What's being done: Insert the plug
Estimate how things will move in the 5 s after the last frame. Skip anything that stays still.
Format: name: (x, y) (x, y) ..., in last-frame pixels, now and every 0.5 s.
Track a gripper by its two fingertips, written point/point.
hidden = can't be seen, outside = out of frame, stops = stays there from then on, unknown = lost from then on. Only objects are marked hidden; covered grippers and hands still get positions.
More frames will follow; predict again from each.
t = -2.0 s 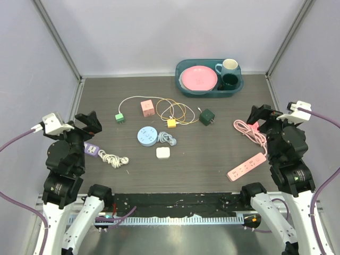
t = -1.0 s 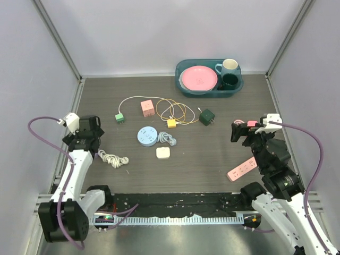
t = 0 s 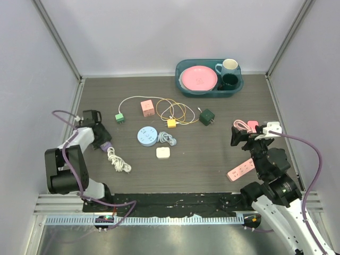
purple power strip: (100, 138) (127, 135) (133, 134) stops
dark green cube adapter: (207, 117) (207, 117) (207, 117) (207, 117) (207, 117) (207, 117) (206, 117) (197, 119) (180, 122) (177, 125) (177, 125)
light green charger: (120, 118) hidden (133, 114) (133, 114) (133, 114) (133, 114) (133, 114) (133, 114) (133, 114) hidden hidden
robot's left gripper: (101, 146)/(109, 140) (130, 141)/(139, 140) (121, 139)/(139, 137) (113, 130)/(133, 132) (107, 137)/(127, 139) (108, 136)/(128, 139) (111, 136)/(130, 139) (123, 133)/(141, 141) (148, 121)/(159, 135) (165, 116)/(169, 133) (177, 120)/(177, 138)
robot's right gripper: (233, 126)/(254, 125) (233, 127)/(254, 126) (221, 124)/(241, 122) (202, 117)/(220, 114) (207, 119)/(222, 115) (203, 121)/(215, 115) (203, 122)/(213, 117) (198, 120)/(206, 114) (181, 129)/(185, 120) (179, 132)/(181, 122) (179, 133)/(180, 122)

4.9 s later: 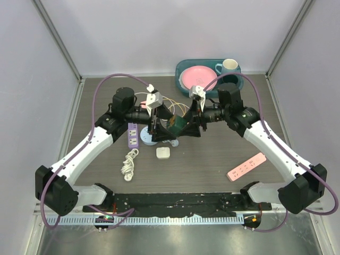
dark green cube adapter: (177, 125) (178, 128) (176, 130) (168, 132) (166, 129) (165, 118) (160, 115) (156, 112) (156, 113) (156, 116) (155, 120)
robot's left gripper: (177, 120)/(176, 138) (177, 126)/(176, 137) (175, 126)/(175, 138) (163, 128)/(166, 139) (161, 127)/(165, 138) (157, 116)/(166, 120) (148, 115)/(158, 108) (151, 118)/(158, 108) (154, 118)/(161, 108) (154, 120)/(161, 109) (145, 117)/(160, 105)
robot's right gripper: (179, 133)/(180, 122) (180, 136)/(180, 125) (179, 136)/(180, 126) (178, 129)/(186, 118) (174, 118)/(185, 118) (177, 123)/(188, 120) (171, 128)/(181, 114) (157, 127)/(168, 110) (154, 122)/(166, 106) (154, 119)/(163, 107) (154, 124)/(161, 111)

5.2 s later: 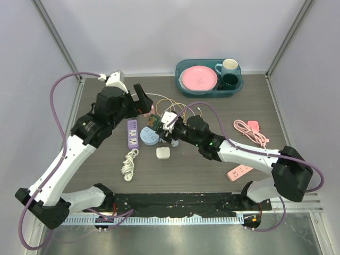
dark green cube adapter: (155, 123) (163, 125) (167, 126) (167, 126) (148, 127) (129, 128) stops
robot's left gripper: (133, 105)/(152, 101) (149, 115)/(166, 116) (151, 121)/(168, 123) (156, 125)/(167, 126) (149, 123)/(160, 125) (121, 130)/(133, 128) (124, 130)/(135, 127) stops
robot's right gripper: (157, 130)/(163, 117) (162, 131)/(167, 119) (161, 133)/(166, 120) (161, 133)/(166, 121) (160, 134)/(170, 121) (177, 129)/(193, 122) (180, 130)/(195, 124) stops

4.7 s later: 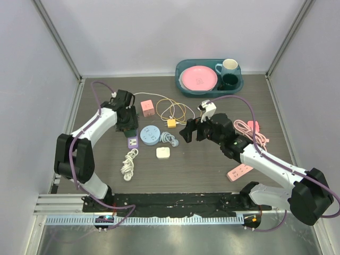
purple power strip: (133, 134) (133, 134) (133, 134) (128, 133) (104, 128) (96, 127) (96, 127) hidden (96, 127) stops
dark green cube adapter: (130, 130) (131, 130) (132, 130) (127, 129) (102, 125) (94, 123) stops
pink power strip: (246, 167) (246, 167) (246, 167) (246, 167) (246, 167) (246, 167) (246, 167) (246, 167) (246, 167) (245, 165) (228, 155)
small flat coral plug: (253, 126) (253, 126) (253, 126) (253, 126) (253, 126) (253, 126) (253, 126) (253, 126) (253, 126) (253, 126) (250, 119)
robot's left gripper: (124, 131)/(135, 128) (125, 132)/(136, 130) (125, 134)/(136, 131) (122, 132)/(133, 129) (95, 128)/(105, 122) (88, 125)/(98, 120) (82, 125)/(99, 116) (110, 127)/(130, 126) (117, 127)/(137, 130) stops
robot's right gripper: (181, 132)/(196, 126) (180, 132)/(195, 126) (181, 134)/(195, 128) (181, 134)/(196, 128) (182, 135)/(197, 128) (184, 135)/(198, 128) (192, 130)/(208, 127) (223, 140)/(240, 149) (237, 156)/(250, 168) (237, 165)/(245, 173) (221, 157)/(231, 159)

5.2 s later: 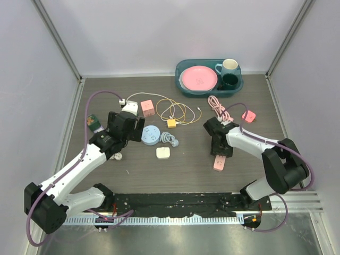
pink power strip: (222, 151) (215, 150) (207, 149) (205, 152) stops
pink cube adapter: (148, 108) (148, 108) (148, 108) (148, 108) (148, 108) (150, 108) (151, 108) (151, 108) (150, 108) (154, 109) (165, 111)
robot's left gripper: (117, 127)/(137, 131) (118, 128)/(138, 132) (122, 128)/(141, 128) (134, 110)/(151, 108) (134, 108)/(151, 104) (137, 108)/(153, 103) (138, 105)/(154, 100) (142, 106)/(158, 102) (145, 110)/(155, 108) (145, 106)/(156, 105) (160, 117)/(168, 122)
robot's right gripper: (217, 155)/(226, 156) (211, 155)/(220, 154) (202, 155)/(210, 152) (192, 135)/(209, 130) (195, 135)/(212, 131) (195, 135)/(212, 131) (195, 134)/(212, 130) (195, 135)/(212, 131) (195, 136)/(212, 132) (189, 131)/(206, 128) (181, 123)/(197, 121)

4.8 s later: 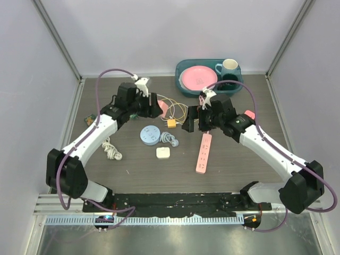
pink cube adapter: (161, 109) (170, 115) (180, 120) (184, 122) (185, 123) (192, 129) (203, 138) (205, 144) stops
robot's left gripper: (153, 110)/(163, 112) (169, 122)/(175, 131) (175, 118)/(180, 129) (179, 119)/(184, 130) (181, 120)/(185, 131) (164, 114)/(176, 130) (130, 122)/(149, 128) (127, 128)/(147, 131) (128, 129)/(147, 133) stops
robot's right gripper: (183, 127)/(198, 124) (181, 118)/(195, 117) (179, 119)/(191, 122) (180, 118)/(191, 122) (181, 120)/(189, 124) (187, 123)/(198, 125) (197, 131)/(210, 134) (200, 140)/(212, 143) stops

